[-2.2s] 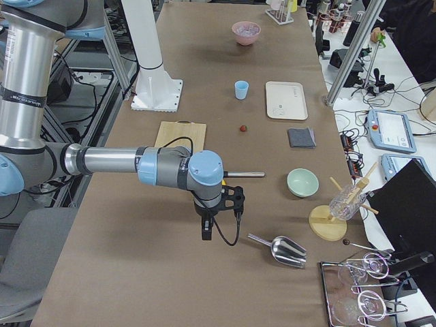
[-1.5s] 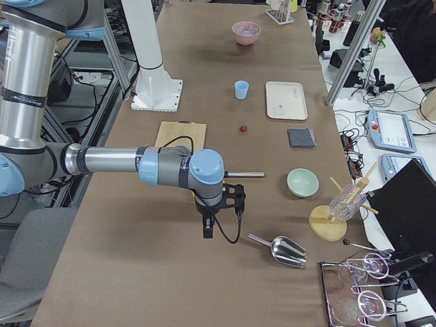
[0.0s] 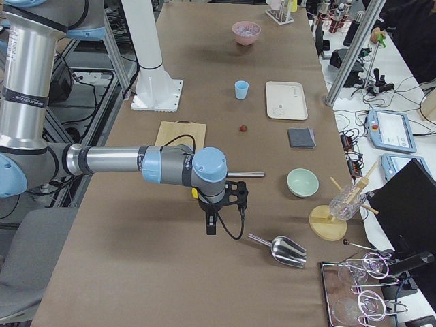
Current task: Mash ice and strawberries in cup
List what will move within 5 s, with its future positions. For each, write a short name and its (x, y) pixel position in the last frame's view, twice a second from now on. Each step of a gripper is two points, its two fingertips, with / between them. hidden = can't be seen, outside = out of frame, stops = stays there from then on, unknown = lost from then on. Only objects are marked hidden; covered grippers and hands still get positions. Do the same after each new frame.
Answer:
robot's left gripper: outside outside outside outside outside (250, 4)/(246, 11) (248, 21)/(244, 28) (246, 28)/(242, 35) stops

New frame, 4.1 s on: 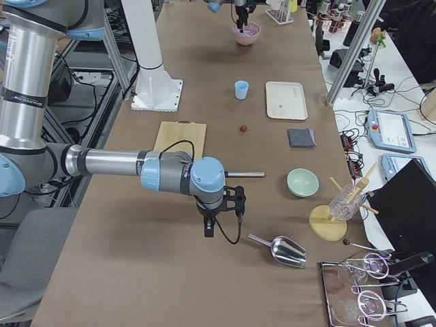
clear ice cube: (243, 29) (243, 29) (243, 29) (243, 29) (243, 29) (243, 29) (243, 29) (243, 29) (243, 29) (246, 30) (251, 32)
robot's left gripper: (244, 30)/(240, 36) (244, 30)/(240, 36) (245, 30)/(240, 36) (245, 30)/(240, 35) (244, 29)/(239, 34) (243, 29)/(240, 33) (244, 28)/(239, 34) (243, 30)/(240, 34) (243, 31)/(242, 33) (244, 30)/(243, 32) (253, 29)/(252, 31)

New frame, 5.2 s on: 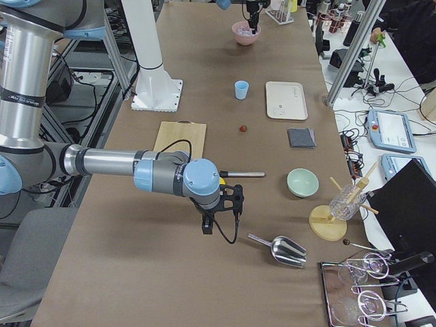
clear ice cube: (253, 33) (249, 50) (245, 67) (242, 79) hidden hidden hidden hidden hidden hidden hidden
robot's left gripper: (254, 35)/(253, 37) (248, 57)/(247, 59) (243, 74)/(241, 76) (243, 81)/(242, 83) (248, 73)/(244, 80) (253, 51)/(246, 58) (251, 31)/(241, 38) (251, 22)/(240, 27) (248, 24)/(238, 28) (246, 26)/(238, 30) (245, 28)/(238, 31)
robot's right gripper: (212, 202)/(210, 227) (212, 202)/(211, 227) (212, 202)/(210, 227) (212, 202)/(210, 227) (214, 197)/(213, 222) (220, 185)/(222, 209) (221, 176)/(224, 200) (223, 173)/(226, 196) (225, 170)/(229, 193) stops

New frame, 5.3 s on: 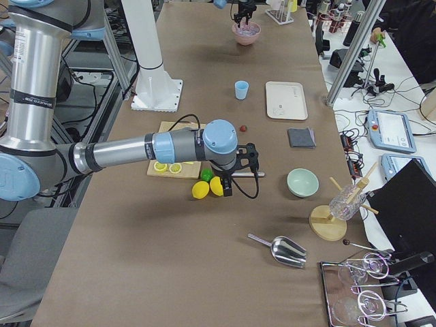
clear ice cube: (244, 27) (244, 27) (244, 27) (245, 25) (247, 21) (243, 38) (239, 58) (236, 69) hidden hidden hidden
robot's left gripper: (245, 28)/(238, 31) (244, 29)/(238, 31) (244, 30)/(239, 31) (245, 28)/(242, 29) (247, 24)/(244, 25) (250, 31)/(248, 32) (242, 57)/(240, 58) (237, 76)/(236, 78) (241, 83)/(239, 84) (244, 79)/(239, 84) (251, 56)/(246, 62)

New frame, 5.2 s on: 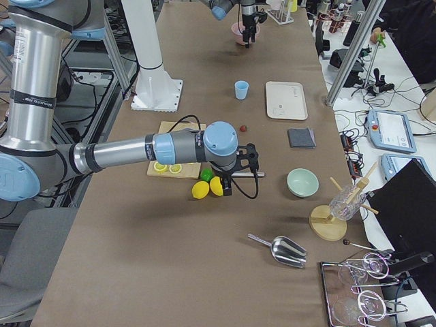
clear ice cube: (240, 31) (240, 31) (240, 31) (240, 31) (240, 31) (241, 31) (244, 33) (246, 34) (244, 49) (242, 66) (240, 80)
robot's left gripper: (252, 46)/(246, 51) (250, 23)/(245, 29) (246, 21)/(242, 28) (244, 27)/(240, 33) (242, 30)/(238, 36) (241, 32)/(239, 35) (241, 31)/(240, 32) (247, 35)/(245, 37) (243, 56)/(242, 57) (240, 74)/(239, 75) (241, 83)/(240, 85)
robot's right gripper: (223, 166)/(227, 190) (223, 167)/(226, 190) (222, 167)/(226, 190) (222, 167)/(225, 190) (222, 167)/(225, 190) (222, 166)/(225, 190) (222, 166)/(225, 189) (223, 164)/(227, 188) (236, 149)/(239, 171) (241, 132)/(245, 152) (237, 122)/(241, 140)

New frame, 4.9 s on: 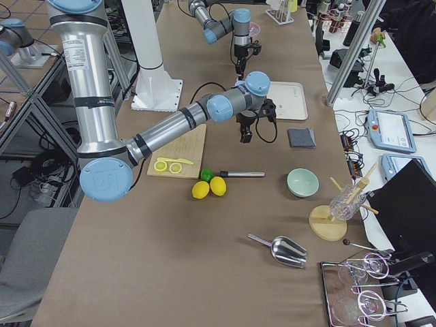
robot's left gripper: (241, 82)/(240, 84) (245, 82)/(243, 85) (252, 68)/(248, 74) (257, 48)/(253, 53) (256, 27)/(253, 33) (256, 21)/(253, 27) (254, 13)/(251, 19) (254, 6)/(251, 13) stops
robot's right gripper: (238, 123)/(242, 141) (234, 119)/(239, 134) (237, 120)/(240, 134) (240, 122)/(243, 135) (243, 123)/(246, 134) (243, 125)/(245, 134) (244, 123)/(245, 127) (248, 100)/(249, 105) (246, 82)/(245, 87) (241, 82)/(241, 86) (240, 82)/(240, 89)

